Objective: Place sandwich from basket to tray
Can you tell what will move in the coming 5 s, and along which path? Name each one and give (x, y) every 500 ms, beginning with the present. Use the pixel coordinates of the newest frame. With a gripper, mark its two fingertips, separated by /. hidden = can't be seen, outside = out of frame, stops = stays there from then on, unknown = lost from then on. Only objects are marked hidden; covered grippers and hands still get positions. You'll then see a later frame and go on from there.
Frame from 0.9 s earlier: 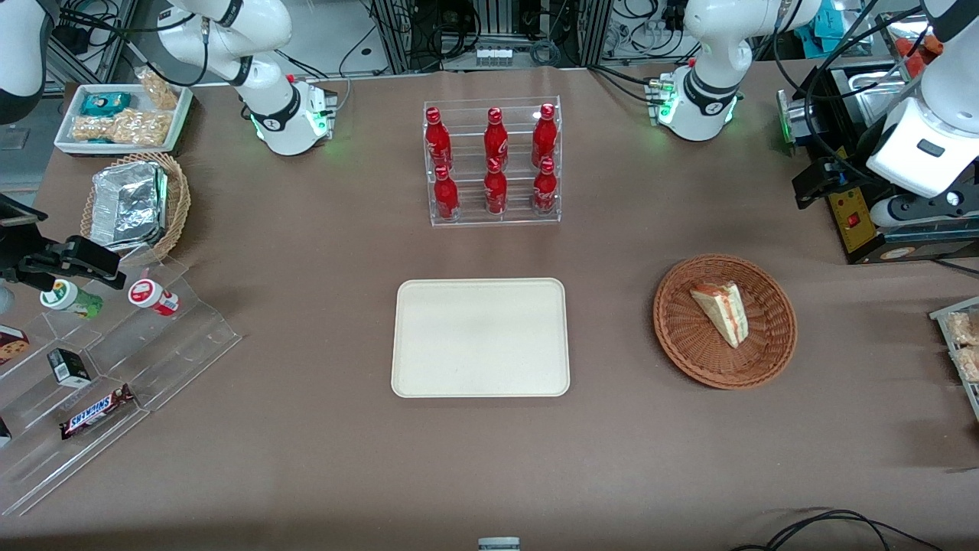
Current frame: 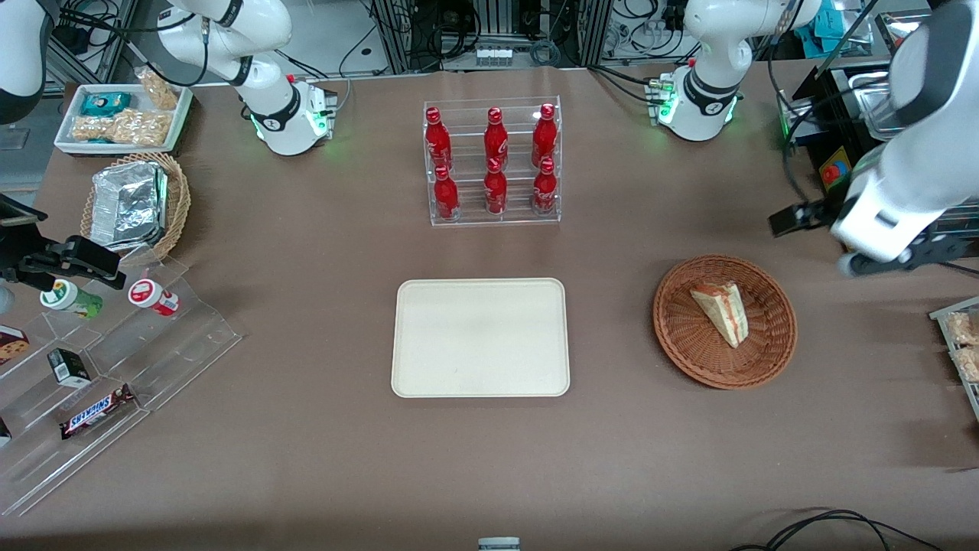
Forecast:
triangular sandwich: (722, 311) (722, 311) (722, 311) (722, 311) (722, 311) (722, 311) (723, 313) (709, 312) (652, 309) (561, 313) (498, 327)
gripper: (776, 231)/(835, 219) (730, 294)/(774, 270) (716, 326)/(745, 298) (720, 322)/(748, 294) (719, 320)/(746, 291) (716, 318)/(743, 290) (713, 314)/(732, 291) (722, 306)/(727, 298) (646, 290)/(652, 286) (557, 276)/(564, 275) (488, 303)/(495, 302)

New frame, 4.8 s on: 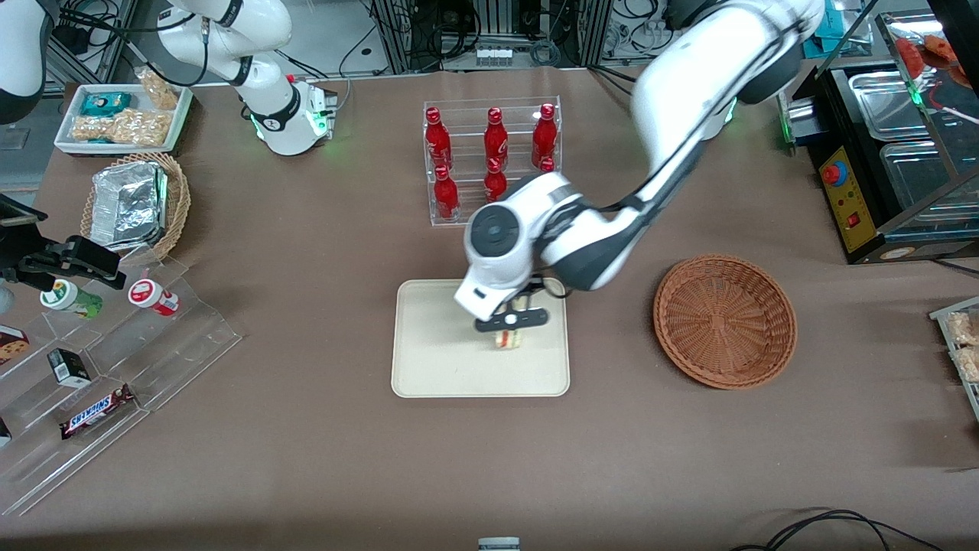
triangular sandwich: (508, 324) (480, 331) stops
gripper: (507, 299)/(515, 298) (479, 312)/(487, 311) (470, 320)/(506, 315) (484, 317)/(528, 299) (622, 284)/(675, 263) (760, 254)/(817, 240) (774, 230)/(831, 218) (795, 215)/(856, 207) (816, 209)/(876, 198) (801, 198)/(861, 188) (812, 194)/(875, 184)

